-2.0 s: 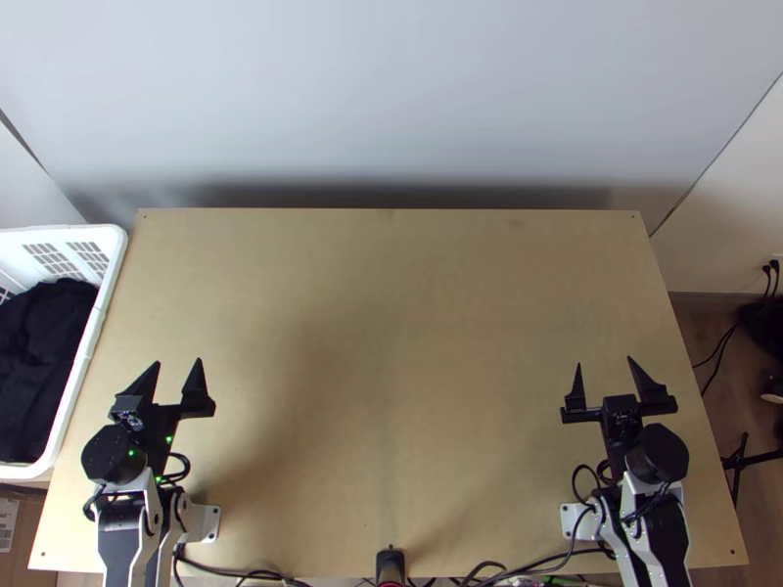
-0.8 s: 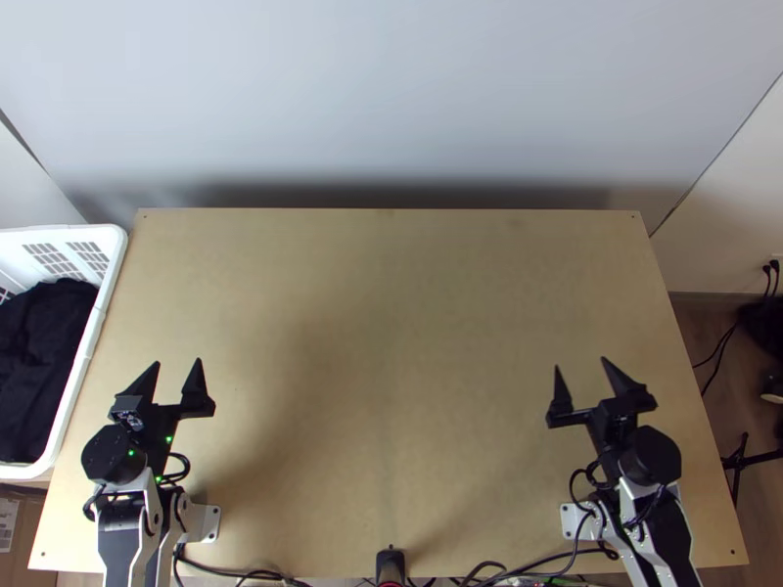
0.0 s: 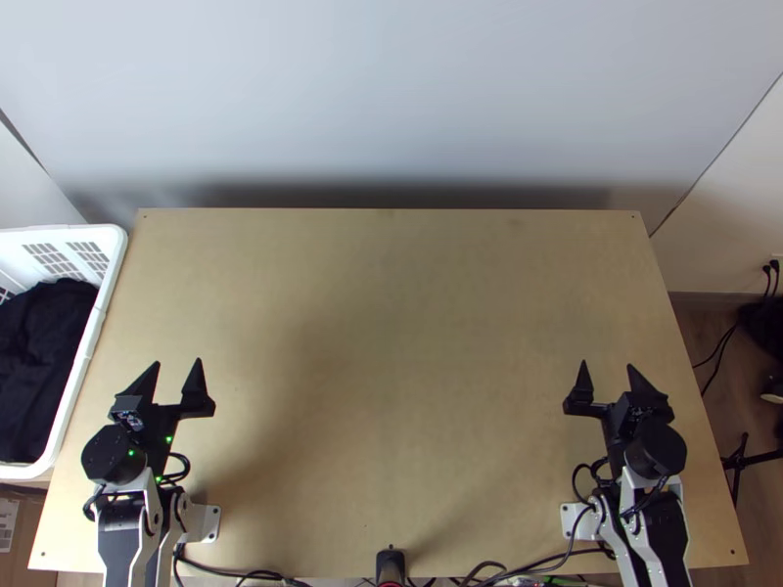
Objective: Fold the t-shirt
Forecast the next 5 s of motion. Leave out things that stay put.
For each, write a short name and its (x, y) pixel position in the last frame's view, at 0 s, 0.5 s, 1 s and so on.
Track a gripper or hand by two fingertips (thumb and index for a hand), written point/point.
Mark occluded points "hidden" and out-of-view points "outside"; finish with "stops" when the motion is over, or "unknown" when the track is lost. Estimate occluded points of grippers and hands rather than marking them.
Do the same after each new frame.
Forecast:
robot's left gripper: (164, 365)/(206, 363) (162, 366)/(205, 363) (144, 369)/(189, 361) (123, 368)/(166, 352) (81, 382)/(118, 348) (5, 366)/(50, 336) outside/(17, 350) outside/(35, 366) (20, 388)/(53, 364) (30, 374)/(48, 361) (23, 356)/(23, 356)
robot's right gripper: (581, 359)/(630, 362) (575, 341)/(628, 338) (544, 319)/(595, 317) (533, 332)/(581, 323) (535, 346)/(579, 326) (523, 362)/(562, 331) (526, 367)/(564, 335) (532, 371)/(571, 340) (538, 385)/(576, 356) (543, 387)/(582, 361) (545, 389)/(584, 363)

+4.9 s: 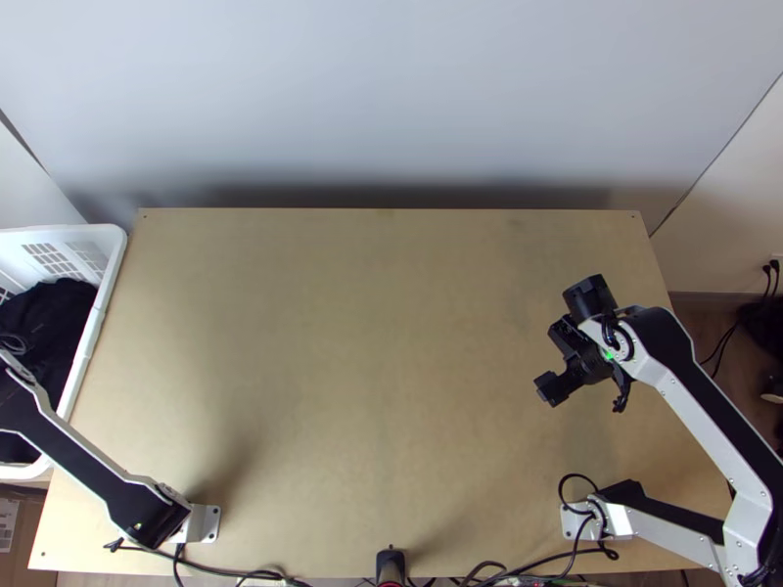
black t-shirt: (37, 362) (42, 329) (72, 274) (180, 242) (308, 297) (366, 354) (376, 369) (379, 374) stops
robot's left gripper: (29, 364)/(29, 364) (7, 289)/(7, 289) (20, 209)/(20, 209) (105, 157)/(105, 157) (309, 237)/(309, 237) (422, 319)/(422, 319) (432, 358)/(456, 390) (348, 303)/(385, 333) (272, 310)/(313, 332) (255, 320)/(296, 339) (247, 328)/(289, 347)
robot's right gripper: (545, 390)/(584, 364) (544, 378)/(584, 352) (547, 380)/(588, 353) (553, 383)/(595, 356) (554, 378)/(597, 351) (555, 371)/(599, 345) (545, 361)/(588, 333) (514, 349)/(553, 315) (449, 358)/(477, 318) (407, 400)/(423, 354) (413, 383)/(422, 360)

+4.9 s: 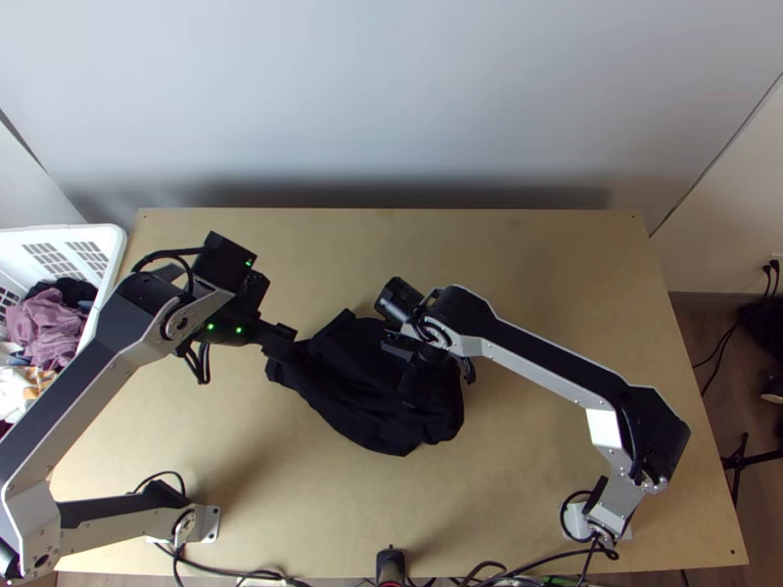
black t-shirt: (380, 378) (393, 365) (406, 351) (415, 350) (421, 351) (423, 345) (426, 317) (431, 276) (439, 264) (448, 254) (440, 306)
robot's left gripper: (248, 327)/(289, 346) (246, 330)/(288, 349) (257, 340)/(296, 362) (279, 341)/(313, 363) (297, 345)/(330, 366) (314, 351)/(314, 351) (285, 289)/(285, 289) (228, 211)/(228, 211) (170, 171)/(170, 171) (119, 171)/(119, 171) (148, 221)/(148, 221)
robot's right gripper: (410, 388)/(423, 355) (421, 354)/(422, 354) (447, 273)/(448, 272) (465, 268)/(466, 267) (470, 272)/(470, 272) (476, 272)/(477, 271) (512, 248)/(512, 247) (581, 183)/(582, 182) (637, 175)/(638, 174) (721, 164)/(722, 163) (638, 222)/(639, 221)

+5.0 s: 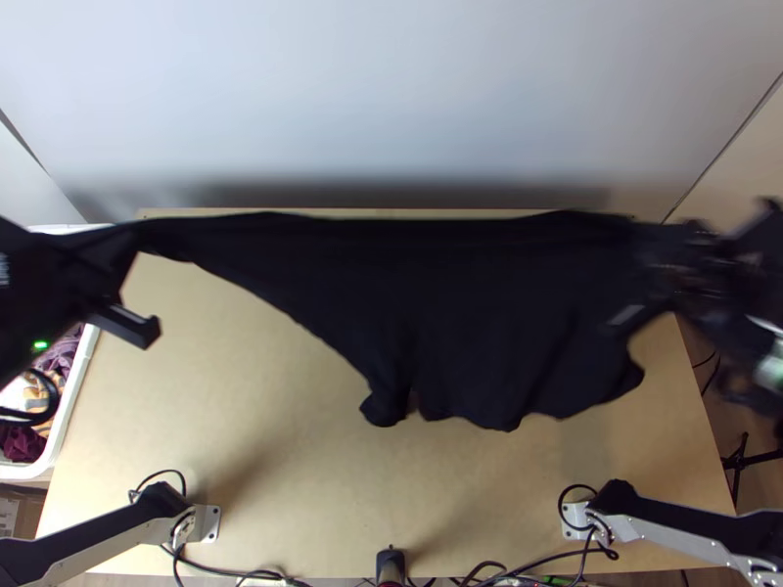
black t-shirt: (440, 306) (404, 335) (379, 318) (369, 335) (375, 332) (365, 319) stops
robot's left gripper: (148, 221)/(148, 221) (204, 241)/(204, 241) (176, 245)/(177, 245) (169, 254)/(169, 255) (211, 211)/(211, 211) (193, 176)/(193, 176) (193, 179)/(194, 179) (208, 191)/(208, 191) (211, 198)/(212, 198) (211, 209)/(211, 209) (210, 210)/(210, 210)
robot's right gripper: (638, 222)/(639, 221) (470, 220)/(470, 219) (414, 194)/(415, 192) (388, 227)/(420, 189) (397, 304)/(425, 257) (383, 366)/(400, 314) (359, 428)/(367, 375) (338, 441)/(344, 390) (325, 442)/(331, 395) (318, 414)/(325, 379) (322, 382)/(322, 382)

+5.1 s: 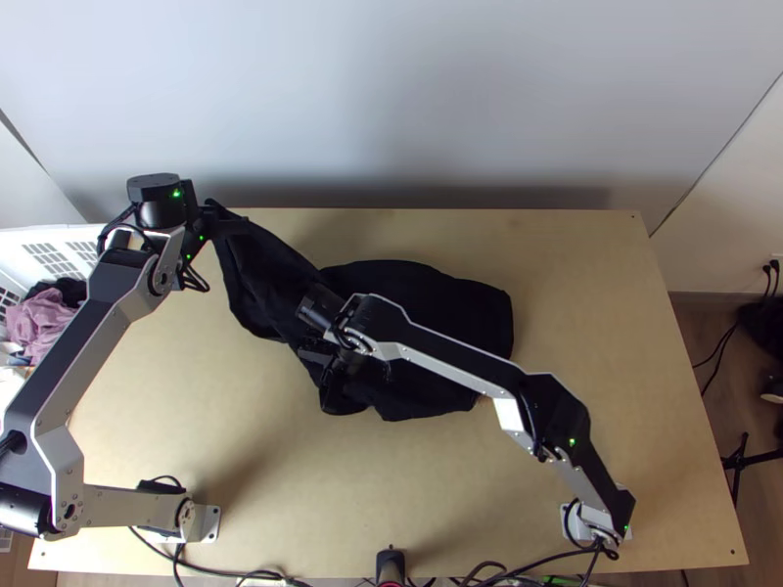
black t-shirt: (367, 320) (367, 320) (367, 320) (367, 320) (367, 320) (367, 319) (371, 314) (366, 297) (350, 259) (345, 258) (378, 270)
robot's left gripper: (210, 210)/(210, 210) (210, 214)/(210, 214) (208, 217)/(208, 217) (206, 224)/(206, 224) (206, 225)/(207, 225) (208, 223)/(208, 223) (200, 220)/(200, 220) (183, 220)/(183, 220) (145, 218)/(145, 218) (36, 191)/(36, 191) outside
robot's right gripper: (324, 380)/(324, 380) (318, 404)/(327, 372) (314, 429)/(324, 384) (306, 417)/(314, 372) (319, 409)/(325, 367) (323, 385)/(323, 384) (347, 335)/(347, 334) (408, 245)/(409, 245) (513, 197)/(514, 197) (631, 164)/(631, 163) outside

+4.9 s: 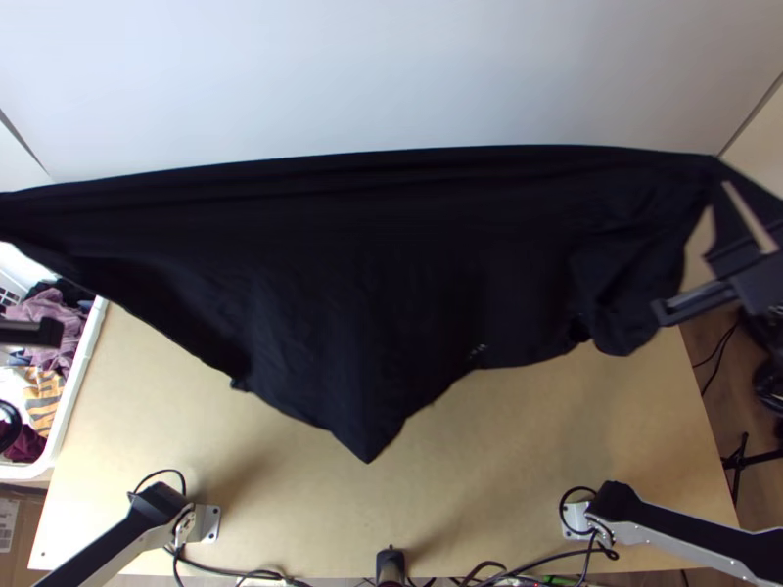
black t-shirt: (373, 265) (398, 290) (391, 294) (385, 298) (378, 302) (381, 296) (384, 300) (384, 309) stops
human hand: outside outside outside outside outside (499, 583)/(510, 574) (486, 582)/(499, 575) (472, 580)/(487, 576) outside outside outside
robot's left gripper: outside outside (19, 245)/(19, 245) (127, 228)/(128, 228) (180, 211)/(181, 211) (191, 204)/(191, 204) (220, 195)/(220, 195) (242, 201)/(273, 207) (232, 261)/(268, 272) (215, 332)/(249, 345) (227, 374)/(259, 387)
robot's right gripper: (754, 143)/(755, 143) outside (700, 236)/(701, 235) (559, 216)/(559, 216) (507, 185)/(508, 185) (496, 176)/(496, 176) (489, 176)/(489, 176) (471, 198)/(502, 169) (469, 204)/(509, 170) (478, 254)/(517, 214) (495, 289)/(534, 248)

